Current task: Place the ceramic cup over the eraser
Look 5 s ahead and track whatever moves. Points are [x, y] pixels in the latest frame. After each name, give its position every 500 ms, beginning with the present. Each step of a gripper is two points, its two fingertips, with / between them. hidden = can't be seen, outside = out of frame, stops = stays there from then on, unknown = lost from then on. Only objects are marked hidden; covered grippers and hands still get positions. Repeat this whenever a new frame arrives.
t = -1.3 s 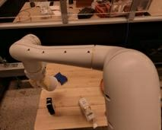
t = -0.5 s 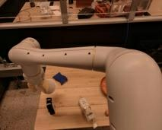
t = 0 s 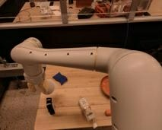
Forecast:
white ceramic cup: [45, 86] [46, 88] [47, 89] [48, 90] [47, 94] [47, 98] [47, 101] [46, 103] [48, 105] [50, 106] [51, 107]
robot gripper: [33, 92]/[46, 93] [35, 91]/[49, 93] [36, 91]/[51, 92] [37, 91]/[54, 92] [37, 94]/[54, 96] [37, 98]/[54, 100] [37, 100]/[54, 101] [36, 102]/[52, 103] [34, 101]/[53, 104] [31, 99]/[57, 103] [30, 97]/[60, 103]

